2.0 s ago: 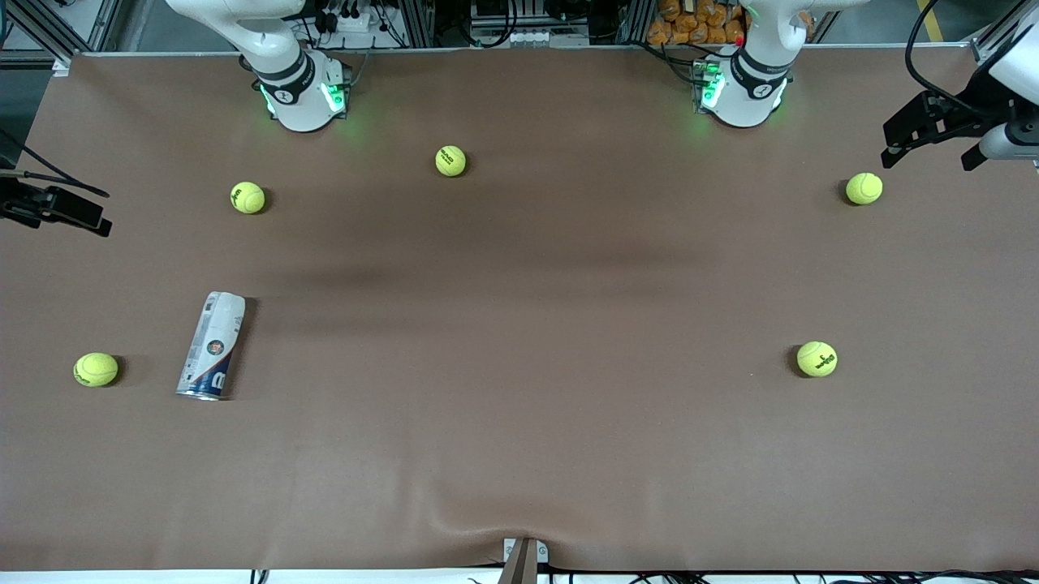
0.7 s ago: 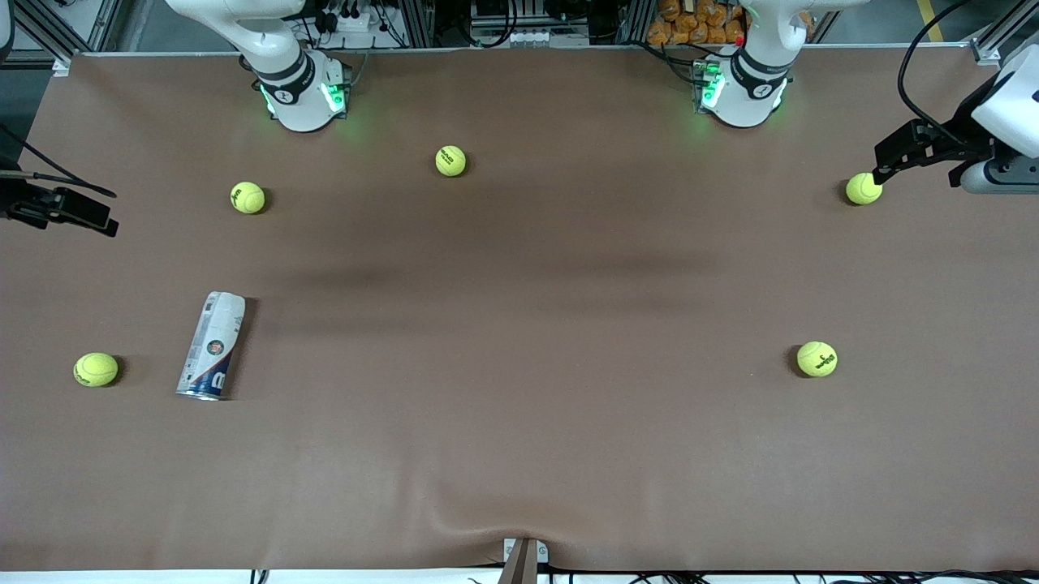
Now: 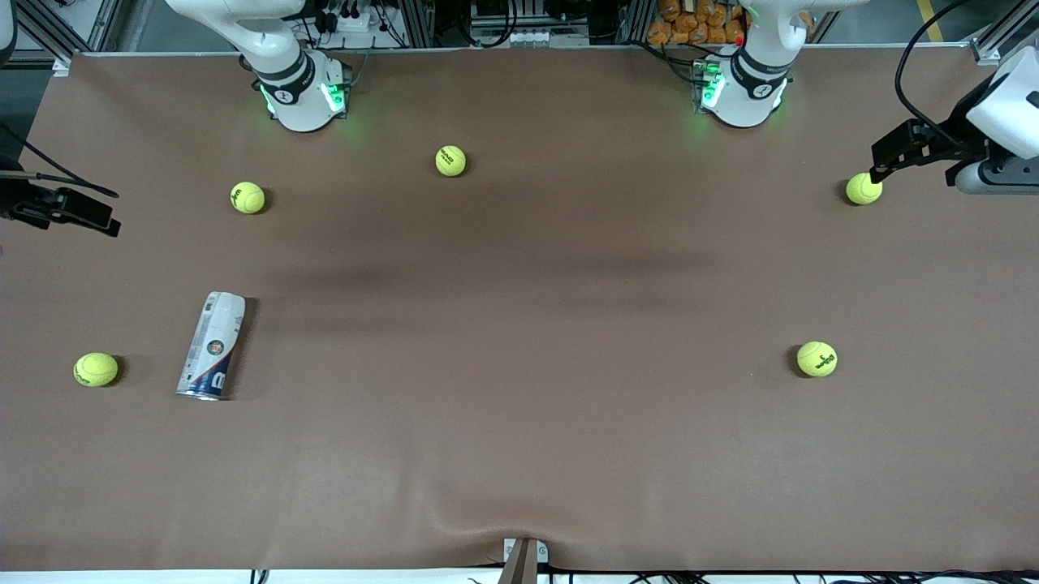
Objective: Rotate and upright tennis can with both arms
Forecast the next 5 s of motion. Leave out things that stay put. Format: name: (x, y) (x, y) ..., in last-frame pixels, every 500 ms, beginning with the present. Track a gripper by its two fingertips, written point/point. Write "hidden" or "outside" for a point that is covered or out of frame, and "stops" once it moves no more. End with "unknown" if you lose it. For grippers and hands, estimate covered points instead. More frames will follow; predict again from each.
white and blue tennis can: (211, 346) (211, 346) (211, 346) (211, 346) (211, 346) (211, 346) (210, 346) (205, 351) (264, 351) (353, 346) (473, 333)
robot's right gripper: (52, 223)/(115, 230) (54, 225)/(117, 232) (64, 235)/(126, 242) (119, 283)/(172, 289) (152, 328)/(199, 332) (178, 341)/(221, 344) (185, 346)/(227, 347) (193, 351)/(223, 351) (225, 365)/(253, 358) (340, 355)/(368, 339) (451, 345)/(472, 324)

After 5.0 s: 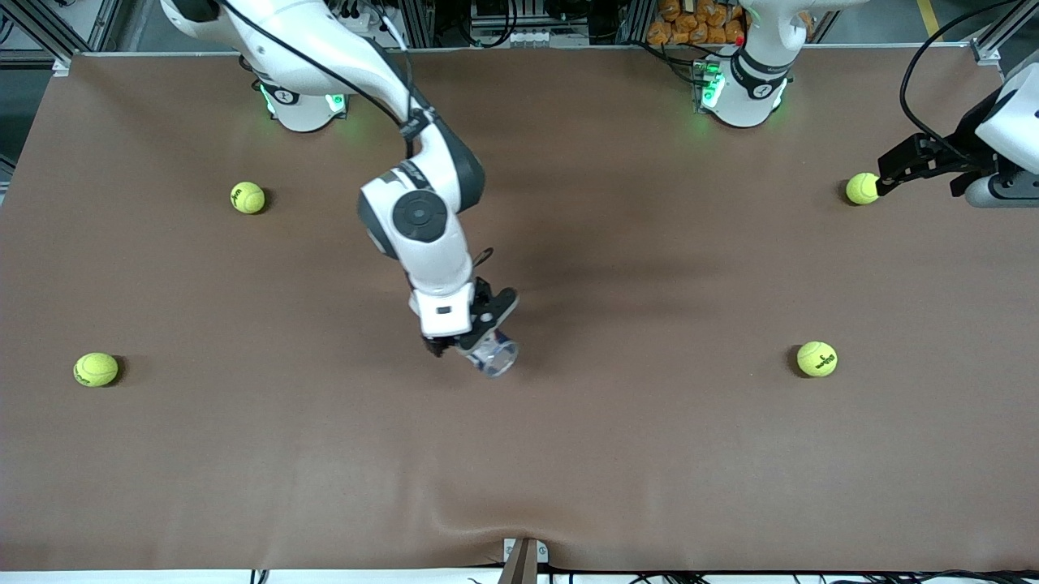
white and blue tennis can: (477, 333) (508, 323) (523, 324) (528, 331) (532, 337) stops
robot's left gripper: (881, 190)/(950, 190) (878, 194)/(946, 194) (856, 222)/(920, 223) (814, 249)/(868, 251) (748, 286)/(783, 284) (688, 313)/(705, 301) (652, 332)/(657, 323) (614, 341)/(619, 339) (595, 344)/(599, 343) (583, 341)/(587, 341) (568, 339)/(570, 339)
robot's right gripper: (454, 346)/(474, 324) (509, 343)/(517, 318) (526, 346)/(528, 322) (536, 352)/(536, 318) (547, 354)/(546, 319) (545, 331)/(552, 291) (450, 382)/(481, 341) (314, 402)/(363, 367) (194, 353)/(250, 330) (133, 292)/(193, 280) (87, 234)/(149, 231)

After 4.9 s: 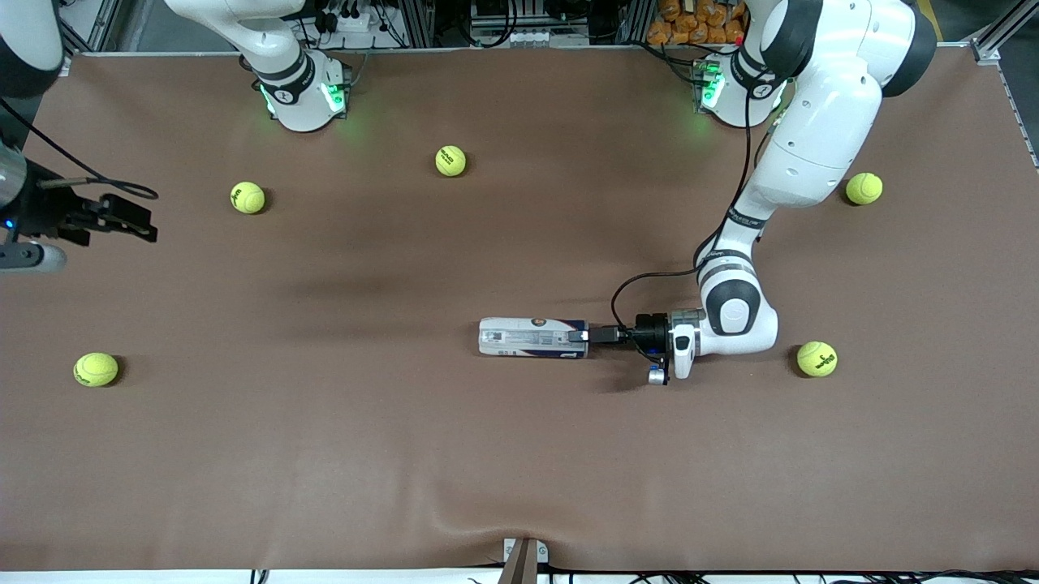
white and blue tennis can: (532, 337) (519, 358) (530, 352) (542, 345) (529, 322) (515, 299) stops
robot's left gripper: (568, 337)/(571, 337) (552, 358)/(553, 358) (541, 362)/(542, 362) (547, 341)/(548, 341) (506, 305)/(508, 305) (485, 277)/(487, 278) (490, 273)/(495, 274) (469, 266)/(508, 280) (513, 250)/(570, 265) (685, 245)/(752, 245) (819, 237)/(889, 237)
robot's right gripper: (90, 238)/(152, 235) (52, 204)/(116, 206) (29, 183)/(92, 189) (18, 170)/(83, 177) (16, 172)/(81, 179) (10, 173)/(75, 181) (8, 173)/(73, 181) (12, 176)/(77, 182) (16, 180)/(81, 187) stops

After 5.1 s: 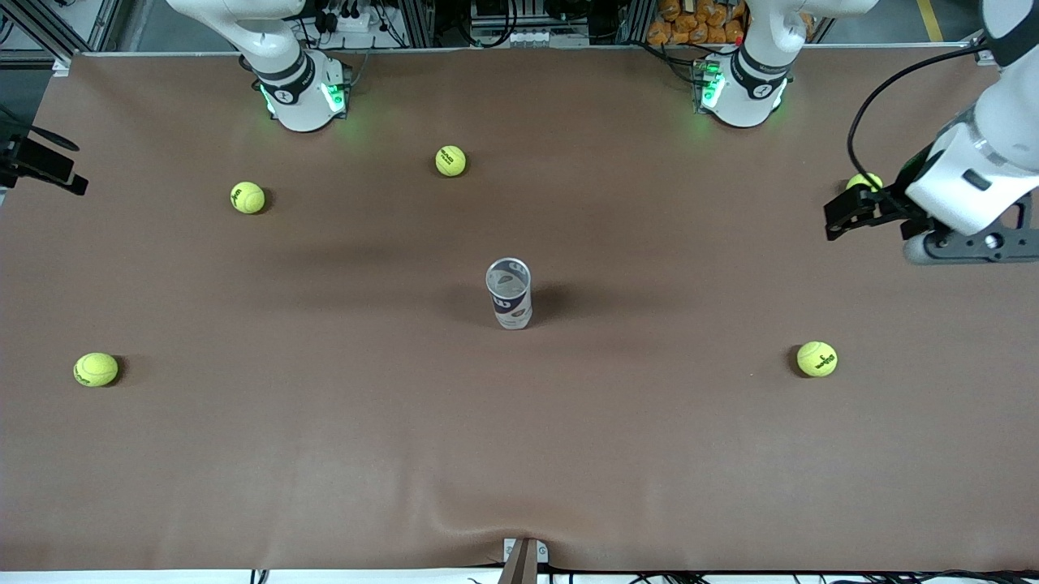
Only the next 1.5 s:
robot's left gripper: (830, 234)/(899, 233) (849, 215)/(915, 212) (873, 208)/(939, 203) unknown

